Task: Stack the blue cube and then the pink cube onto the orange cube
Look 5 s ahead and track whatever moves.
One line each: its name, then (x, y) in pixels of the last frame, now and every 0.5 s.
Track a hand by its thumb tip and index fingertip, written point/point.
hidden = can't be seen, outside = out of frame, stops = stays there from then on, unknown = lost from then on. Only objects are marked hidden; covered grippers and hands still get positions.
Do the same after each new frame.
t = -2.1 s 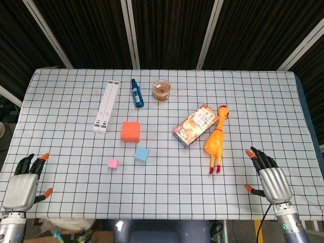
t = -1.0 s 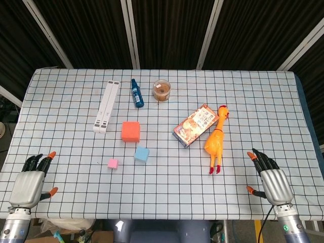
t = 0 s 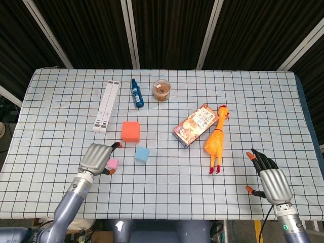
blue cube: (142, 154) (142, 154) (142, 154) (142, 154) (142, 154) (142, 154) (142, 155) (139, 152) (131, 140) (123, 130) (123, 126)
left robot hand: (114, 171)/(121, 146) (127, 163)/(132, 139) (134, 163)/(140, 140) (139, 163)/(145, 144) (140, 162)/(146, 143) (139, 162)/(144, 146) (139, 162)/(143, 146) (136, 158)/(140, 143) (128, 148)/(130, 130) (120, 138)/(122, 120) (120, 134)/(122, 117)

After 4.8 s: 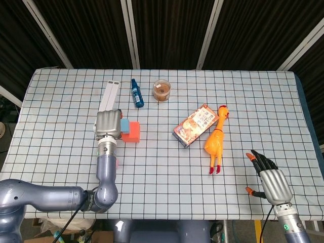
left robot hand: (119, 134)/(121, 117) (121, 135)/(123, 118) (124, 135)/(126, 118) (125, 135)/(127, 118) (125, 136)/(126, 116) (128, 135)/(128, 110) (105, 140)/(106, 118) (103, 159)/(106, 139) (107, 169)/(112, 151) (110, 171)/(115, 154) (112, 170)/(115, 156)

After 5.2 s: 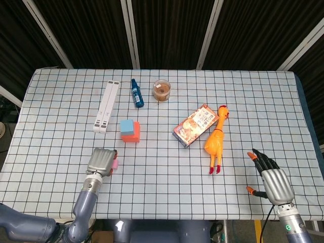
pink cube: (113, 164) (114, 163) (116, 155) (118, 134) (116, 123) (119, 122) (122, 123) stops
left robot hand: (112, 170)/(115, 157) (112, 169)/(116, 157) (114, 161)/(116, 149) (117, 140)/(118, 126) (116, 130)/(115, 116) (118, 129)/(119, 115) (121, 130)/(123, 116) (123, 131)/(125, 117) (124, 131)/(125, 114) (124, 128)/(125, 106) (90, 134)/(88, 103)

